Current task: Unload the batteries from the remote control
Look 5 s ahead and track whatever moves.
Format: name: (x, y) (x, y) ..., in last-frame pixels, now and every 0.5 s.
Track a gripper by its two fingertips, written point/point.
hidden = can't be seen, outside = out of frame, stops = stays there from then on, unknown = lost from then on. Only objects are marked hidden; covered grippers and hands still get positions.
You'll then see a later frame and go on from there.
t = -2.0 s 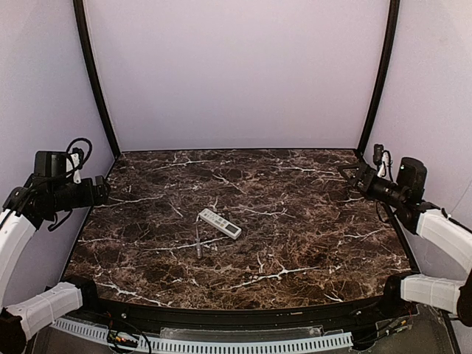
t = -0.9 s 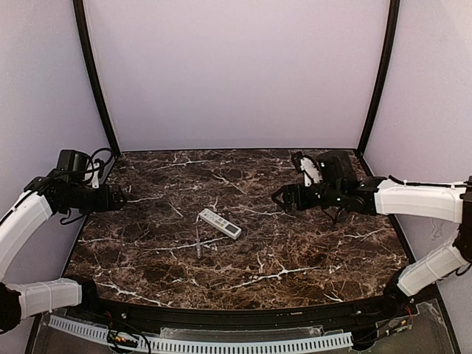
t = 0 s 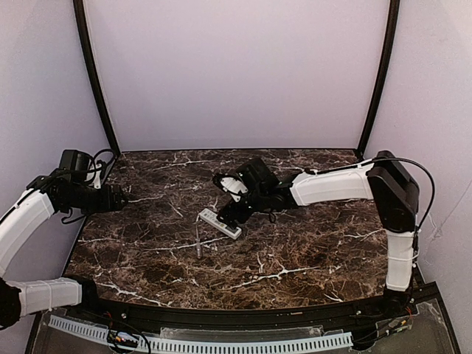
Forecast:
white remote control: (220, 223) (220, 223) (220, 223) (222, 220) (225, 211) (221, 171) (238, 136) (245, 123) (235, 129) (229, 135) (228, 138)
robot's left gripper: (105, 206)/(127, 201) (105, 205)/(127, 201) (105, 205)/(126, 201) (105, 205)/(126, 201) (101, 203)/(126, 198) (91, 193)/(116, 188) (121, 165)/(135, 159) (185, 154)/(186, 156) (215, 146)/(215, 153) (230, 148)/(232, 156) (231, 151)/(233, 156)
robot's right gripper: (218, 220)/(235, 201) (219, 232)/(233, 215) (214, 227)/(226, 213) (213, 223)/(220, 216) (216, 219)/(223, 212) (207, 168)/(215, 164) (231, 119)/(238, 120) (246, 111)/(247, 112) (233, 118)/(233, 119) (226, 125)/(225, 125) (226, 128)/(225, 127)

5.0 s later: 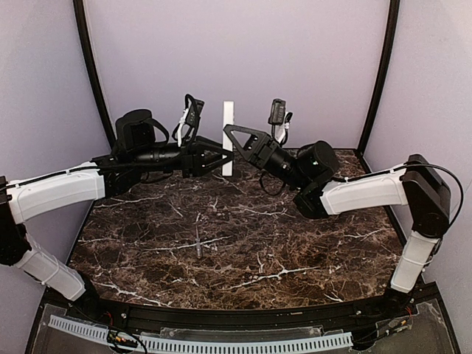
white remote control: (228, 139) (227, 142) (224, 141) (226, 153) (225, 161) (229, 170) (231, 174) (233, 176) (239, 179) (255, 174) (268, 154)
white battery cover: hidden hidden (225, 117) (231, 132) (232, 142) (238, 153) (243, 157) (245, 159) (251, 163) (268, 162) (284, 148)
robot's left gripper: (231, 151)/(233, 156) (229, 155)/(231, 161) (222, 155)/(226, 162) (220, 161)/(225, 170) (217, 168)/(223, 177) (220, 178)/(226, 186) (222, 182)/(228, 191) (222, 181)/(228, 191) (219, 177)/(233, 201) (219, 172)/(233, 196) (221, 151)/(230, 158)
robot's right gripper: (226, 128)/(225, 128) (225, 132)/(224, 132) (241, 129)/(248, 131) (261, 126)/(282, 134) (242, 151)/(265, 156) (237, 155)/(255, 159) (239, 156)/(251, 159) (241, 156)/(246, 158) (248, 166)/(253, 167) (267, 158)/(271, 160) (292, 141)/(294, 143)

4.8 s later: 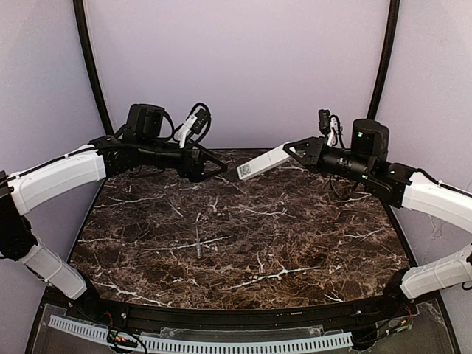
white remote control: (265, 161) (271, 142) (269, 140) (265, 144) (262, 143) (259, 142) (256, 141) (255, 150) (254, 159) (251, 172) (251, 184)
white battery cover: (281, 153) (290, 138) (289, 137) (285, 140) (281, 139) (277, 137) (274, 136) (273, 145) (271, 153) (269, 169) (268, 182)
robot's left gripper: (214, 157)/(227, 169) (231, 138)/(233, 136) (242, 147)/(243, 141) (250, 147)/(249, 141) (255, 151)/(254, 146) (256, 151)/(256, 149) (250, 144)/(249, 142) (249, 150)/(248, 147) (249, 160)/(248, 157) (245, 173)/(246, 170) (245, 185)/(247, 182)
robot's right gripper: (285, 147)/(288, 150) (298, 134)/(298, 137) (296, 133)/(295, 136) (292, 136)/(292, 140) (288, 140)/(288, 143) (287, 140)/(287, 143) (278, 133)/(279, 136) (271, 139)/(275, 144) (265, 156)/(282, 165) (301, 151)/(318, 164) (281, 164)/(299, 176)

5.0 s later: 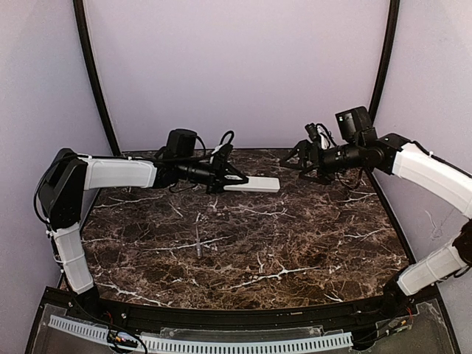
robot's right gripper: (281, 164)/(299, 176) (271, 175)/(290, 189) (268, 180)/(282, 194) (265, 176)/(275, 189) (262, 181)/(271, 191) (263, 185)/(269, 192) (263, 184)/(267, 190) (261, 183)/(269, 194) (258, 184)/(269, 195) (260, 188)/(267, 195) (260, 191)/(270, 200)

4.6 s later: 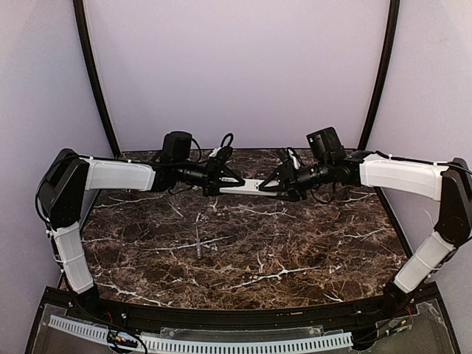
robot's right gripper: (260, 189)/(267, 196) (261, 191)/(271, 200) (267, 187)/(277, 196) (271, 190)/(279, 196) (272, 189)/(280, 195) (273, 187)/(279, 192) (276, 189)/(279, 191) (279, 187)/(281, 188) (276, 184)/(280, 186) (272, 182)/(275, 185) (270, 187)/(272, 189)

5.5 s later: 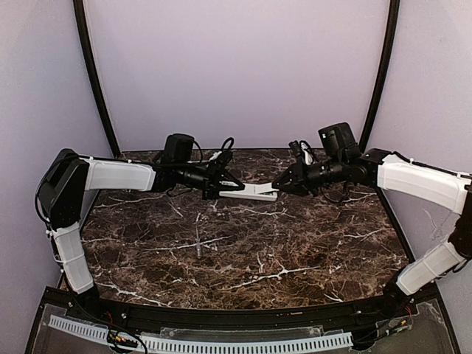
white remote control: (249, 192) (249, 192) (249, 192) (249, 191) (248, 192) (246, 193) (245, 195) (245, 195) (245, 195) (245, 195) (250, 206)
white battery cover: (266, 188) (266, 188) (274, 184) (287, 176) (305, 173) (332, 190) (341, 211) (336, 217) (329, 224) stops
robot's left gripper: (242, 192)/(243, 189) (242, 193)/(243, 189) (242, 193)/(243, 189) (242, 192)/(243, 188) (242, 193)/(243, 190) (240, 194)/(242, 191) (239, 196)/(241, 193) (239, 196)/(241, 194) (239, 196)/(241, 194) (239, 196)/(241, 194) (244, 206)/(246, 203)
robot's right gripper: (273, 185)/(275, 187) (275, 185)/(276, 186) (283, 182)/(283, 182) (292, 173)/(292, 174) (308, 170)/(308, 170) (332, 184)/(333, 184) (340, 208)/(341, 208) (336, 212)/(337, 212) (323, 213)/(329, 213) (305, 198)/(316, 199) (293, 184)/(312, 190)

